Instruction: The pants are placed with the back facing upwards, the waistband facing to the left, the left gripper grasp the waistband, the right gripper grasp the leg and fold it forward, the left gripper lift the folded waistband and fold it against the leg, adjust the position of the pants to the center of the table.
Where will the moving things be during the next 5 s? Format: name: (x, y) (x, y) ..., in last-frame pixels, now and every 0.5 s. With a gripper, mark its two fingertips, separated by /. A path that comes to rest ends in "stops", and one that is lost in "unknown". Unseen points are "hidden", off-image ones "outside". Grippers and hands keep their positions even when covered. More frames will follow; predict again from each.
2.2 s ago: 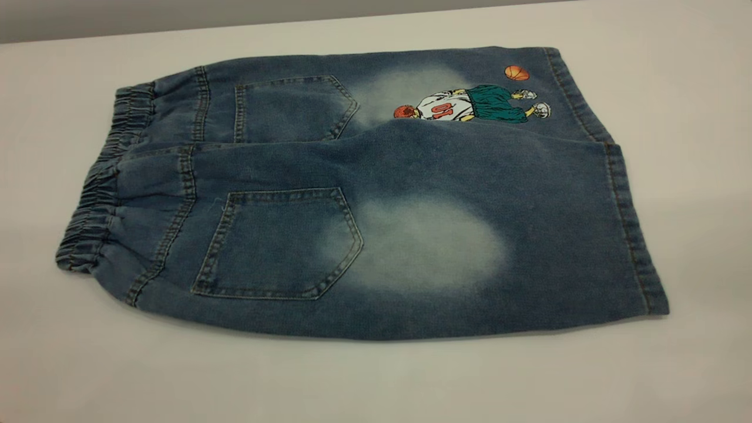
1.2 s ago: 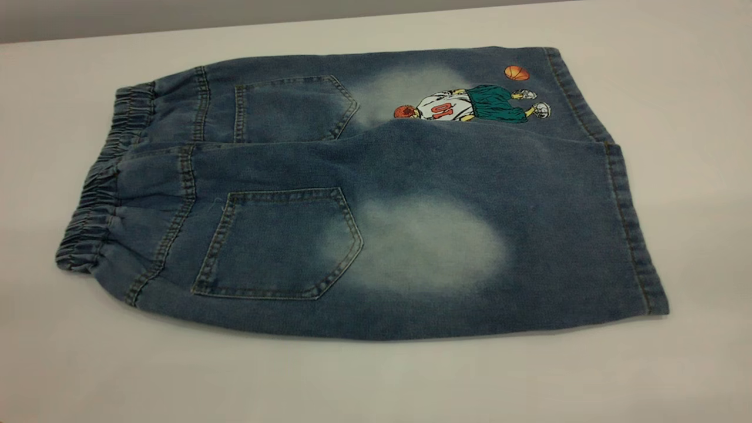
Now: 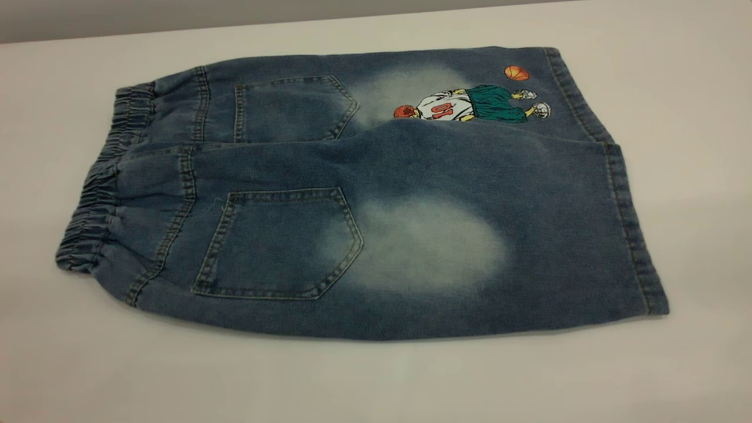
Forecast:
robot's right gripper: outside outside outside (590, 93)/(619, 126) (565, 225)/(593, 254) (581, 258)/(605, 294) (654, 274)/(677, 317) (648, 310)/(671, 355) (638, 291)/(658, 335) (628, 260)/(643, 302) (622, 221)/(629, 267)

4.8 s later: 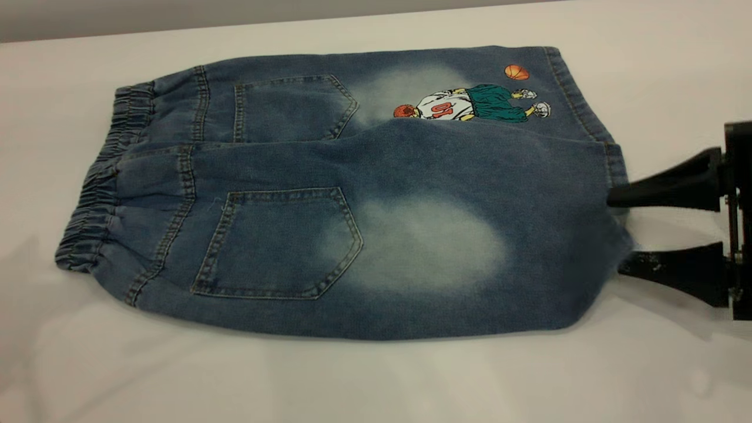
robot's left gripper: outside outside outside outside outside outside/(54, 171) (25, 254)/(80, 238) (26, 247)/(81, 233) (42, 260)/(95, 246) (73, 260)/(125, 247) (83, 280)/(127, 270)
robot's right gripper: (622, 225)/(630, 270) (625, 250)/(638, 293) (636, 286)/(637, 289) (646, 265)/(647, 266) (594, 269)/(595, 270) (595, 257)/(597, 258) (595, 256)/(596, 257) (595, 255)/(596, 256) stops

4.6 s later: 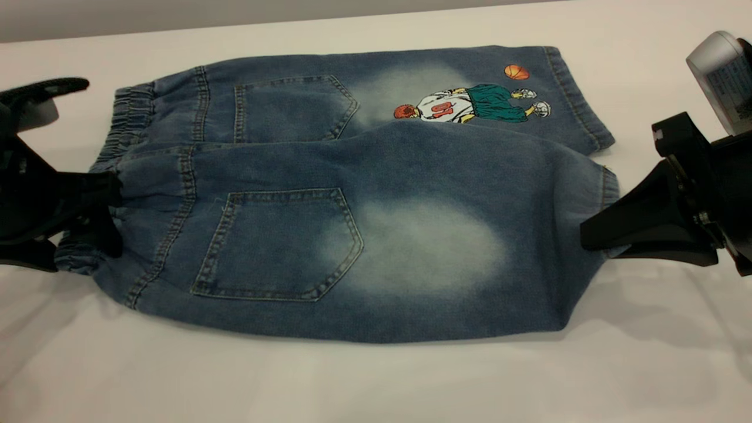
blue denim shorts: (355, 194) (352, 193) (347, 188) (335, 170) (327, 150) (323, 145) (310, 156) (300, 164) (306, 155) (317, 140) (323, 127)
robot's left gripper: (76, 273)/(127, 261) (92, 276)/(120, 269) (108, 274)/(123, 271) (93, 187)/(108, 184) (93, 154)/(108, 150) (65, 118)/(80, 113) (26, 158)/(42, 152) outside/(10, 124) outside/(11, 121) (11, 141)/(28, 133) (65, 98)/(80, 92)
robot's right gripper: (593, 250)/(594, 251) (593, 250)/(594, 251) (587, 231)/(588, 232) (595, 162)/(596, 163) (593, 91)/(594, 92) (646, 41)/(647, 41) (677, 55)/(678, 55) (647, 64)/(649, 65) (633, 42)/(634, 42) (591, 45)/(593, 45) (568, 25)/(570, 25)

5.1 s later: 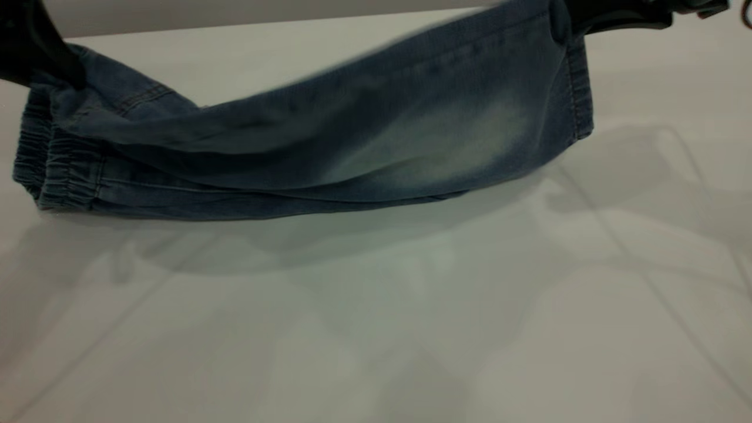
blue denim shorts: (323, 125) (322, 115) (322, 112) (307, 124) (291, 134) stops
robot's left gripper: (73, 92)/(88, 86) (112, 73)/(125, 68) (120, 79)/(133, 75) (104, 93)/(130, 86) (81, 59)/(128, 51) outside/(57, 5) outside outside (19, 150)/(70, 139) (46, 144)/(94, 132) (56, 172)/(102, 161)
robot's right gripper: (563, 27)/(565, 28) (541, 28)/(542, 29) (549, 48)/(551, 49) (535, 43)/(564, 50) (529, 31)/(561, 40) outside/(534, 8) outside outside outside stops

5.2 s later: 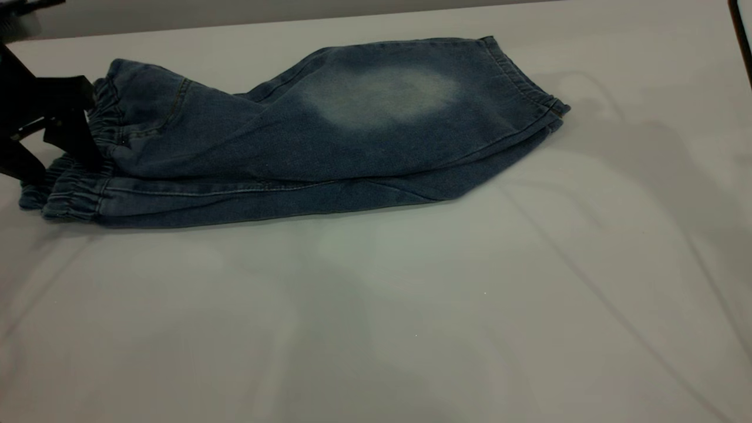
blue denim shorts: (294, 135) (294, 135) (295, 135) (295, 135) (300, 129) (304, 116) (313, 100) (327, 97) (343, 96) (355, 96) (369, 97)
robot's left gripper: (60, 183)/(106, 172) (38, 185)/(86, 178) (63, 203)/(105, 193) (83, 192)/(86, 191) (83, 151)/(86, 151) (77, 60)/(81, 59) outside outside outside outside outside
robot's right gripper: outside outside outside outside (409, 81)/(443, 73) (387, 127)/(421, 117) (347, 155)/(381, 141) (392, 136)/(421, 113) (401, 151)/(430, 129) (423, 67)/(452, 42) (478, 118)/(507, 97)

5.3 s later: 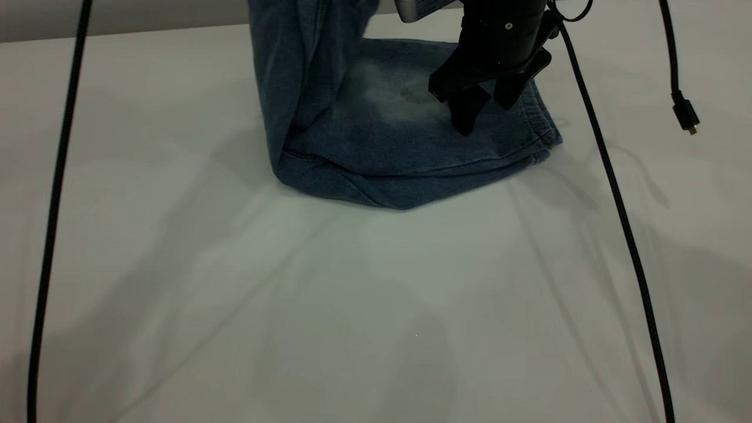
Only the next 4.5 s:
blue denim shorts: (381, 98) (385, 98) (390, 101) (400, 109) (405, 113) (404, 116) (399, 130) (394, 143) (385, 162) (381, 162)
robot's left gripper: outside outside outside outside outside (386, 8)/(422, 21) (381, 48)/(411, 65) (385, 122)/(413, 139) (352, 169)/(382, 185) (363, 104)/(394, 120)
robot's right gripper: (471, 125)/(500, 107) (483, 100)/(513, 83) outside outside outside outside outside outside outside outside

